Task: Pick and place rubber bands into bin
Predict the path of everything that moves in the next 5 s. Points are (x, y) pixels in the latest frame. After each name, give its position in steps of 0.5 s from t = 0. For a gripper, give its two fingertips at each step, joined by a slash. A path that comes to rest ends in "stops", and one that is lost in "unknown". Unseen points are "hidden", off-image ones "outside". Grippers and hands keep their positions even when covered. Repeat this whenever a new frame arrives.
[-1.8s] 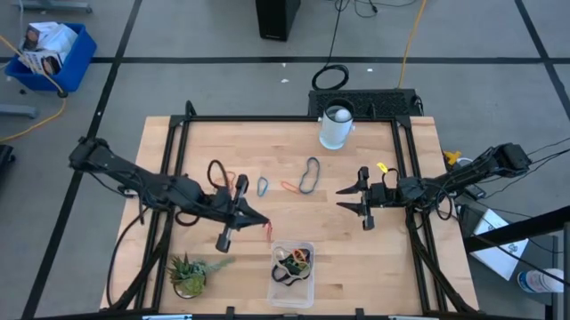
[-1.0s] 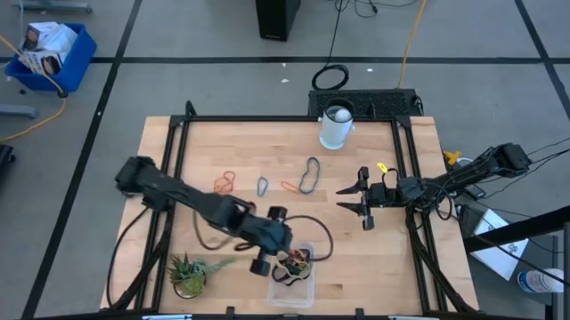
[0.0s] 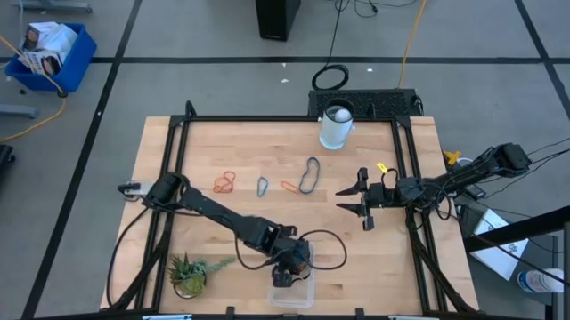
robot's left gripper: (298, 262)/(298, 264) (304, 257)/(302, 271) (296, 229)/(295, 245) (267, 185)/(267, 204) (244, 178)/(245, 196) (245, 187)/(247, 202) (249, 202)/(250, 216) (247, 209)/(249, 223) (246, 211)/(248, 224) (246, 216)/(247, 220) (250, 219)/(250, 219)

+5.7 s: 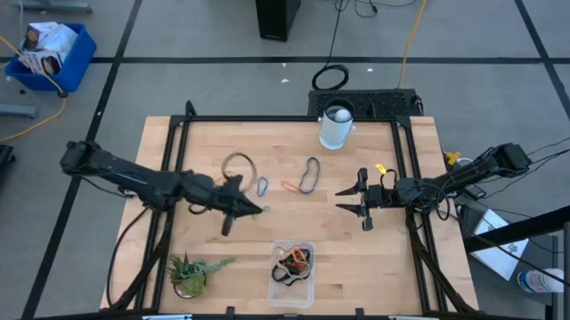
green rubber band: (261, 212) (257, 206) (278, 232) (295, 253) (298, 257) (297, 259) (299, 259) (298, 256) (296, 256) hidden hidden
robot's left gripper: (262, 210)/(262, 211) (253, 202)/(253, 202) (278, 229)/(278, 229) (291, 257)/(291, 258) (290, 259)/(290, 260) (290, 257)/(290, 259) (292, 251)/(290, 264) (293, 247)/(290, 262) (295, 247)/(292, 261) stops

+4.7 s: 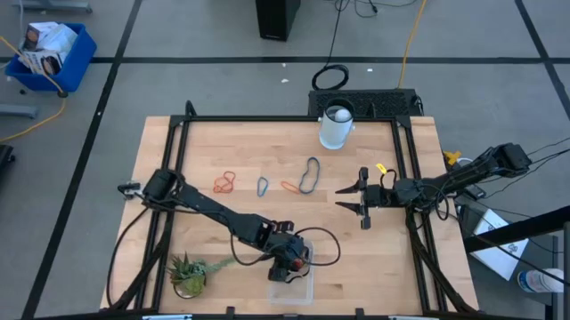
robot's left gripper: (295, 251)/(294, 264) (297, 251)/(294, 264) (299, 244)/(297, 258) (289, 210)/(286, 225) (263, 180)/(263, 196) (245, 184)/(245, 198) (214, 165)/(223, 174) (218, 172)/(226, 181) (225, 184)/(232, 192) (228, 186)/(235, 194) (229, 188)/(232, 191)

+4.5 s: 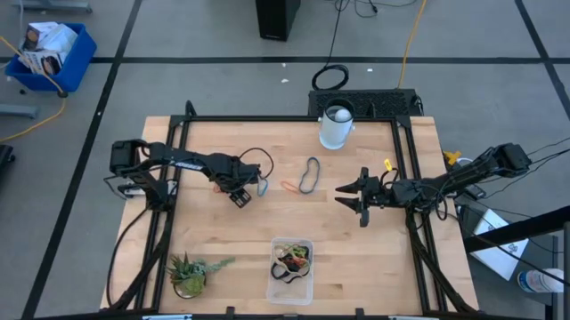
long red rubber band: (225, 182) (225, 183) (224, 184) (230, 184) (240, 176) (243, 174) (243, 174) (239, 177) (249, 188) (264, 206) (278, 240)
orange rubber band: (222, 184) (222, 184) (222, 184) hidden (242, 174) (242, 175) (242, 176) (245, 194) (245, 200) stops
robot's left gripper: (228, 186)/(235, 194) (229, 188)/(232, 191) (232, 188)/(232, 189) (231, 184)/(231, 184) (238, 170)/(238, 170) (241, 169)/(241, 169) (241, 169)/(241, 169) (240, 169)/(240, 170) (242, 170)/(243, 170) (247, 197)/(247, 198) (268, 239)/(268, 239)

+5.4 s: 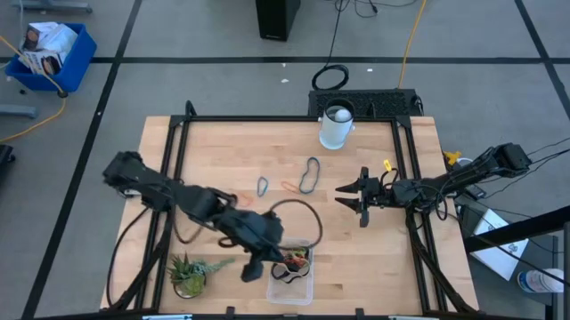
robot's left gripper: (283, 260)/(283, 260) (289, 270)/(289, 270) (292, 263)/(292, 264) (295, 256)/(295, 260) (293, 254)/(294, 267) (269, 219)/(268, 235) (236, 179)/(239, 194) (245, 188)/(246, 199) (244, 193)/(245, 203) (241, 195)/(239, 205) (240, 195)/(238, 206)

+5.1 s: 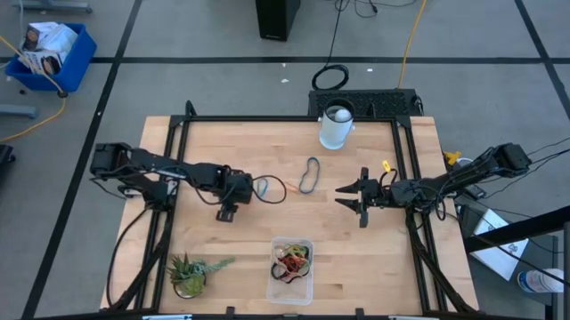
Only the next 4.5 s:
orange rubber band: hidden hidden hidden hidden (249, 187) (253, 198) (275, 227) (293, 254) (296, 264) (296, 264)
robot's left gripper: (241, 197)/(238, 207) (240, 202)/(238, 209) (241, 205)/(241, 206) (245, 200)/(245, 201) (251, 183)/(251, 183) (249, 199)/(249, 199) (276, 233)/(276, 233) (287, 259)/(287, 260) stops

